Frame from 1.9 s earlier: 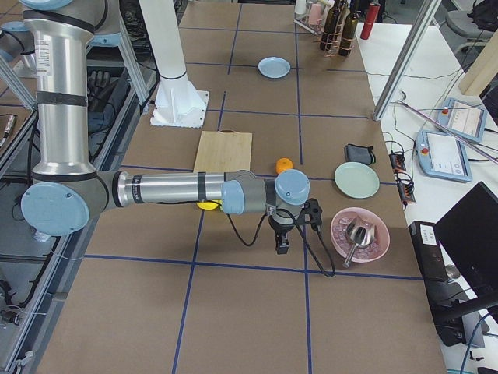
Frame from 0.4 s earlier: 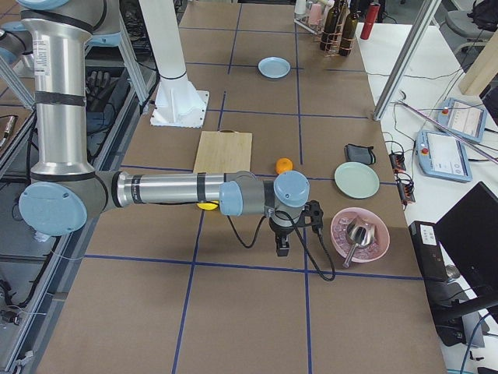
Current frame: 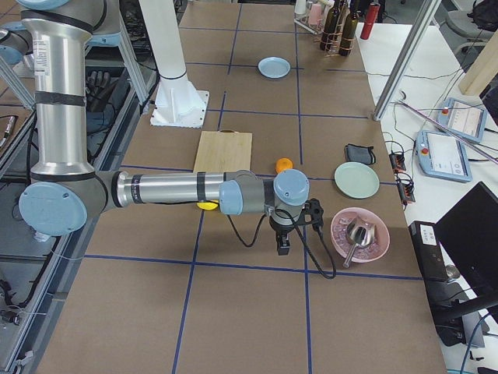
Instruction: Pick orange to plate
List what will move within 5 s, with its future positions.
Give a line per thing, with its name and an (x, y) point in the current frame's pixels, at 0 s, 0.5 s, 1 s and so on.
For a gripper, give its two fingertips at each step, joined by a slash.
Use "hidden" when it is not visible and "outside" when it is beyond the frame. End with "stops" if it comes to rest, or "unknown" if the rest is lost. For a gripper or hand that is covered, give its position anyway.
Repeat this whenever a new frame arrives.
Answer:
light blue plate: (274, 68) (274, 68) (274, 68) (274, 68) (274, 68) (274, 68) (274, 68) (275, 68) (278, 70) (280, 81) (280, 92)
robot's left gripper: outside (285, 4)/(281, 9) (279, 28)/(278, 32) (279, 45)/(279, 51) (277, 55)/(276, 61) (276, 58)/(276, 62) (276, 59)/(276, 62) (276, 60)/(275, 62) (276, 61)/(276, 61) (283, 68)/(283, 68) (280, 89)/(280, 90)
robot's right gripper: (277, 222)/(280, 249) (279, 220)/(284, 246) (278, 218)/(284, 244) (278, 217)/(283, 243) (278, 217)/(283, 243) stops

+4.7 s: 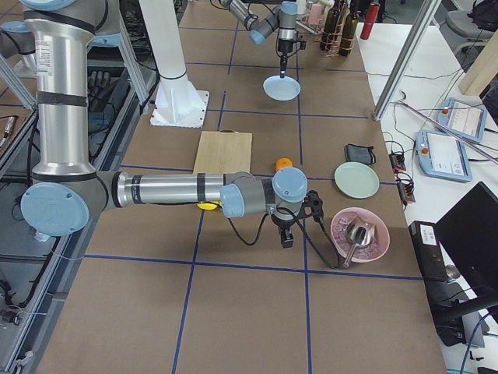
light blue plate: (282, 88) (279, 96) (277, 105) (275, 110) stops
robot's left gripper: (281, 79)/(281, 79) (278, 95)/(278, 95) (276, 99)/(276, 99) (276, 100)/(276, 100) (279, 96)/(278, 99) (281, 89)/(280, 92) stops
robot's right gripper: (279, 216)/(284, 241) (278, 212)/(284, 238) (278, 211)/(284, 237) (279, 211)/(284, 236) (281, 201)/(287, 225) (287, 168)/(290, 189) (283, 152)/(285, 171) (279, 151)/(281, 167) (278, 156)/(281, 171) (280, 157)/(282, 172) (281, 159)/(283, 174)

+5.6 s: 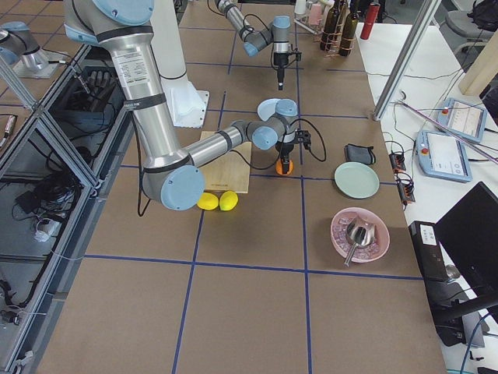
orange: (284, 167) (286, 153) (285, 139) (280, 125) (276, 112) stops
robot's left gripper: (280, 88)/(280, 91) (283, 82)/(282, 84) (282, 59)/(280, 60) (283, 47)/(283, 48) (283, 47)/(283, 48) (283, 48)/(283, 50) (283, 49)/(283, 50) (283, 49)/(283, 50) (283, 48)/(283, 49) (281, 43)/(279, 46) (285, 21)/(280, 26)
robot's right gripper: (282, 160)/(284, 173) (284, 154)/(286, 166) (280, 121)/(280, 133) (273, 104)/(272, 115) (273, 104)/(272, 114) (276, 104)/(274, 114) (277, 106)/(275, 116) (277, 105)/(276, 117) (280, 100)/(278, 113) (284, 110)/(283, 126) (293, 152)/(298, 170)

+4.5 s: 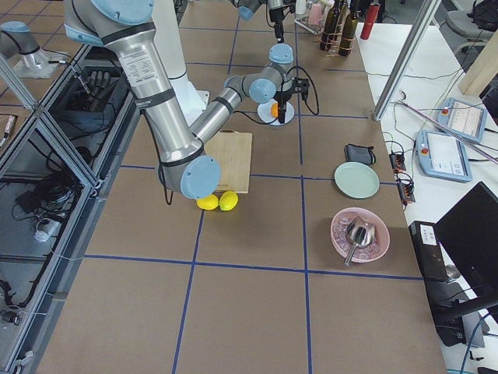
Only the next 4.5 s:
robot's left gripper: (281, 44)/(279, 47) (285, 23)/(279, 28) outside/(283, 1) outside outside outside stops
robot's right gripper: (283, 107)/(282, 123) (292, 148)/(297, 167) (298, 184)/(307, 206) (291, 205)/(300, 229) (288, 211)/(296, 236) (286, 217)/(293, 242) stops

